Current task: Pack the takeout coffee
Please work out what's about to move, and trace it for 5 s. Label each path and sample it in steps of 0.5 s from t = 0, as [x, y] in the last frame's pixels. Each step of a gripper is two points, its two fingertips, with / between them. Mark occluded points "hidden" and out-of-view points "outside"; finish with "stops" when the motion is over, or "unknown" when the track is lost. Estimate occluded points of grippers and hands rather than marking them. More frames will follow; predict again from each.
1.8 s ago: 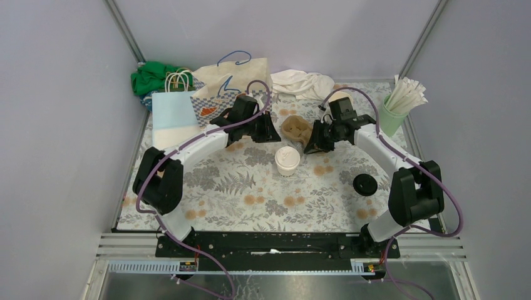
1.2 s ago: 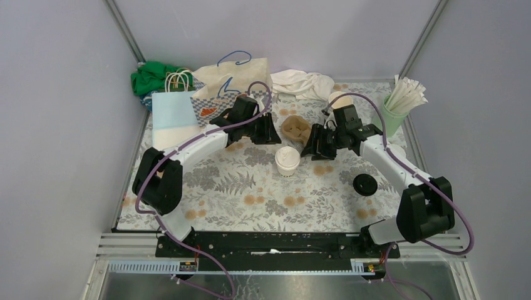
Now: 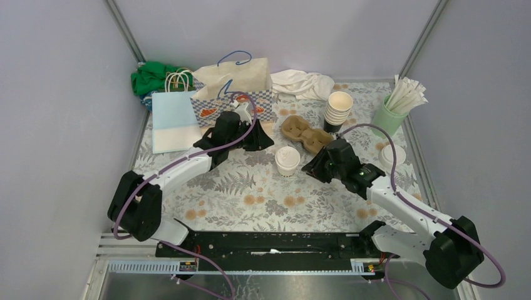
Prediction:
robot's left gripper: [268, 142]/[273, 142] [274, 144]/[282, 144] [276, 147]/[283, 147] [277, 151]/[284, 152] [271, 150]/[282, 150] [267, 151]/[277, 151] [266, 146]/[270, 146] [271, 148]/[272, 148] stops
robot's right gripper: [303, 168]/[307, 171] [298, 166]/[302, 169] [297, 165]/[300, 168] [298, 163]/[302, 166] [304, 159]/[309, 163] [305, 157]/[310, 161] [298, 161]/[301, 163] stops

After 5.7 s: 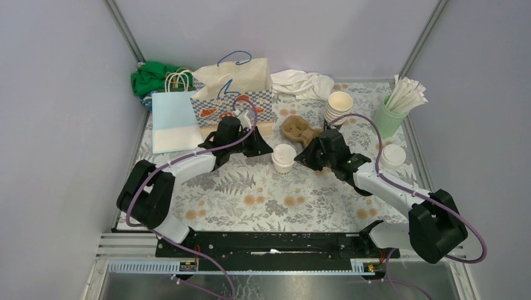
robot's left gripper: [271, 150]/[273, 150] [272, 150]/[273, 150] [271, 150]/[273, 149] [271, 149]/[273, 149] [267, 150]/[271, 150] [266, 147]/[270, 146] [267, 142]/[269, 142] [265, 142]/[267, 141] [257, 144]/[260, 143] [258, 143]/[260, 143] [264, 147]/[267, 146]
robot's right gripper: [296, 158]/[298, 160] [296, 157]/[298, 159] [295, 157]/[297, 159] [296, 157]/[298, 159] [295, 152]/[302, 156] [288, 139]/[303, 143] [276, 144]/[297, 141] [273, 148]/[295, 143] stops

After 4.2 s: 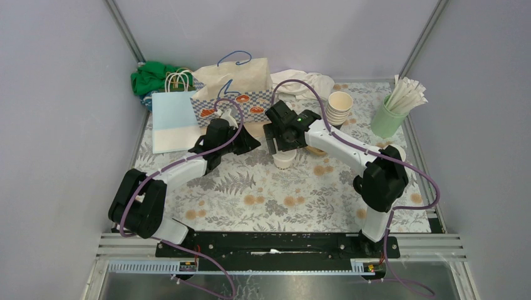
robot's left gripper: [257, 144]/[260, 143] [260, 144]/[263, 143] [266, 150]/[270, 149] [267, 147]/[272, 145] [270, 145]/[272, 145] [268, 148]/[271, 146] [265, 149]/[268, 147] [267, 148]/[269, 146] stops

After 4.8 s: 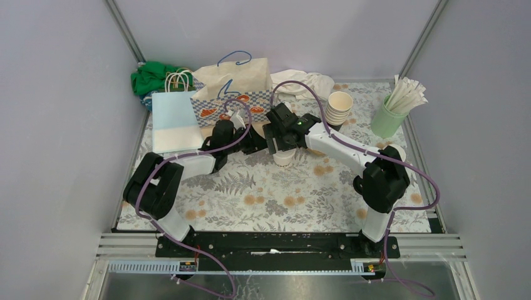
white paper cup: [284, 152] [286, 159] [292, 163] [297, 164] [301, 154] [324, 175] [330, 195] [339, 211] [347, 221] [346, 217] [339, 213]
white plastic cup lid: [283, 148] [281, 153] [289, 161] [297, 164] [300, 154] [298, 151] [293, 162] [285, 177] stops
robot's left gripper: [269, 145]/[271, 144] [268, 147]/[270, 146] [267, 147]/[270, 146] [271, 149]/[275, 148] [275, 154]/[279, 153] [273, 153]/[278, 152] [280, 156]/[288, 156] [271, 164]/[287, 168] [300, 192]/[308, 212] [329, 198]/[331, 214] [335, 209]/[335, 209]
robot's right gripper: [274, 151]/[294, 145] [271, 155]/[293, 149] [280, 162]/[300, 157] [299, 160]/[312, 161] [306, 158]/[310, 159] [300, 152]/[302, 153] [302, 163]/[309, 167] [307, 173]/[329, 175] [331, 161]/[353, 167] [343, 144]/[365, 151] [342, 144]/[364, 150]

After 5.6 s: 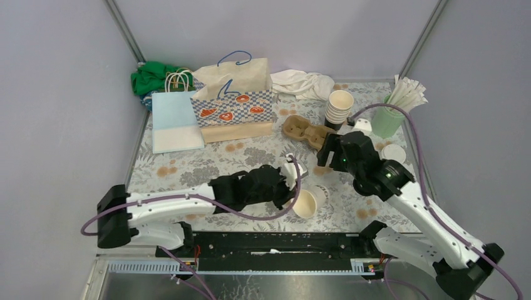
white paper cup: [309, 202] [265, 179] [246, 170] [247, 174] stops
white plastic cup lid: hidden [285, 177] [285, 177] [285, 177] [285, 177] [285, 177] [278, 173] [269, 165] [251, 173] stops
robot's left gripper: [298, 193]/[298, 193] [245, 169]/[245, 169] [233, 170]/[234, 169] [235, 174]/[238, 174] [230, 174]/[242, 172] [223, 165]/[237, 162] [219, 174]/[232, 171] [218, 172]/[229, 167] [218, 171]/[225, 167] [223, 171]/[227, 169] [224, 171]/[227, 168]
robot's right gripper: [318, 154]/[340, 157] [288, 172]/[310, 171] [277, 182]/[299, 175] [276, 181]/[296, 172] [275, 181]/[294, 173] [275, 180]/[293, 172] [274, 171]/[293, 163] [258, 165]/[277, 156] [244, 176]/[262, 165] stops

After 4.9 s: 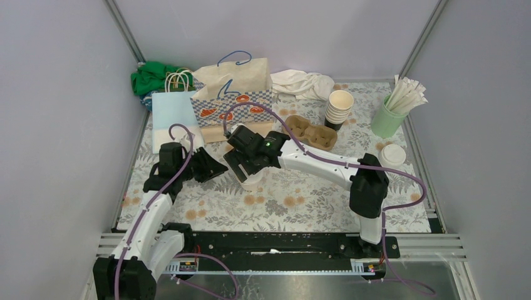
robot's left gripper: [224, 170]/[227, 168] [225, 171]/[228, 169] [225, 173]/[228, 170] [228, 173]/[231, 170] [229, 174]/[232, 170] [230, 173]/[233, 170] [229, 172]/[231, 169] [227, 164]/[230, 161] [227, 163]/[232, 159] [232, 162]/[240, 160] [230, 165]/[238, 164]
robot's right gripper: [241, 176]/[259, 163] [239, 178]/[256, 164] [238, 179]/[255, 164] [237, 179]/[254, 164] [237, 179]/[254, 164] [237, 179]/[253, 164] [234, 180]/[252, 164] [236, 179]/[254, 163] [250, 168]/[264, 159] [258, 167]/[263, 167] [252, 167]/[256, 167]

